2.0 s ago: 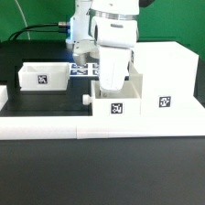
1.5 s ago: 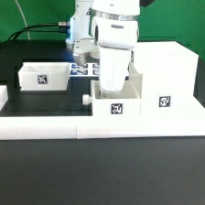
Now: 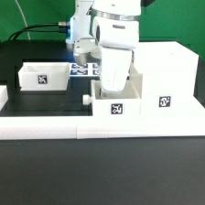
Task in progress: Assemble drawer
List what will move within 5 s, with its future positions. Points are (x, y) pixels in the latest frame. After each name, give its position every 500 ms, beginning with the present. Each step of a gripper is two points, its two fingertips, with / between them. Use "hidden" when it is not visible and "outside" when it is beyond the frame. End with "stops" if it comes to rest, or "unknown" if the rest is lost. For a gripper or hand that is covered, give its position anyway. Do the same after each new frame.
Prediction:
white drawer with knob: (114, 99) (114, 99) (119, 98) (118, 98) (116, 98) (114, 98) (113, 97) (111, 96) (110, 98) stops
large white drawer housing: (164, 77) (164, 77) (166, 76) (165, 77) (163, 77) (162, 77) (160, 78) (158, 77) (156, 79) (160, 79) (160, 79)
gripper: (104, 96)/(104, 95) (103, 96)/(103, 95) (108, 96)/(107, 95) (107, 96)/(107, 95) (107, 96)/(107, 96) (108, 97)/(108, 96) (108, 97)/(108, 96) (109, 96)/(110, 96) (109, 96)/(109, 95) (105, 95)/(105, 83) (92, 81)/(95, 70)

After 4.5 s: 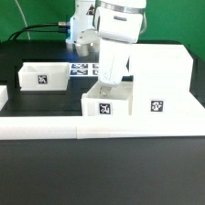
gripper: (105, 95)/(105, 83) (92, 81)/(95, 70) (86, 85)/(89, 73) (89, 77)/(91, 66) (86, 80)/(88, 69) (66, 77)/(72, 66) (72, 77)/(79, 66) (93, 78)/(101, 67) (94, 79)/(103, 68) (98, 87)/(106, 76) (100, 94)/(108, 83)

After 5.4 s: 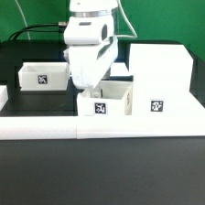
gripper: (97, 98)/(104, 87) (100, 93)/(101, 92) (95, 93)/(96, 91) (92, 93)/(93, 91) (95, 93)/(96, 91) (96, 92)/(96, 91) (93, 93)/(93, 92) (92, 93)/(93, 92) (93, 93)/(93, 92) (94, 94)/(94, 92) (98, 94)/(98, 92)

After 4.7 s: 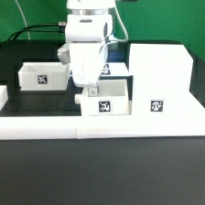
gripper: (94, 94)/(94, 92) (99, 93)/(99, 92) (98, 93)/(98, 93) (97, 88)/(97, 88) (98, 89)/(98, 88) (100, 91)/(100, 90) (100, 91)/(100, 90) (100, 91)/(101, 90) (99, 92)/(100, 91) (99, 92)/(100, 91) (102, 92)/(102, 91)

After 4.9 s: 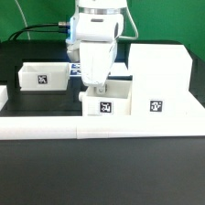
white drawer with knob: (108, 98) (106, 98) (106, 97) (107, 97) (110, 97) (112, 98) (111, 98) (111, 99) (115, 99) (112, 99) (117, 99)
large white drawer housing: (159, 79) (159, 79) (159, 79) (159, 79) (160, 79) (161, 78) (162, 78) (162, 78) (164, 78) stops
gripper: (102, 92)/(102, 91) (102, 92)/(103, 91) (102, 91)/(103, 90) (102, 91)/(103, 91) (105, 91)/(106, 90) (107, 92)/(108, 91) (106, 94)/(107, 93) (102, 94)/(103, 93) (109, 94)/(109, 93) stops

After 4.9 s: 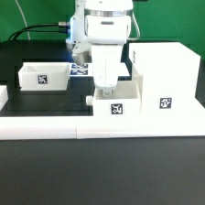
white drawer with knob: (116, 99) (119, 98) (120, 99) (121, 99) (121, 98) (122, 99) (122, 100) (122, 100) (122, 100) (122, 100) (124, 100)
gripper: (107, 94)/(107, 93) (107, 94)/(107, 94) (107, 95)/(107, 94) (109, 95)/(109, 94) (111, 95)/(111, 94) (111, 95)/(111, 93) (109, 85)/(108, 75) (93, 79)/(93, 68) (76, 89)/(77, 77) (84, 95)/(85, 82) (89, 99)/(93, 85)

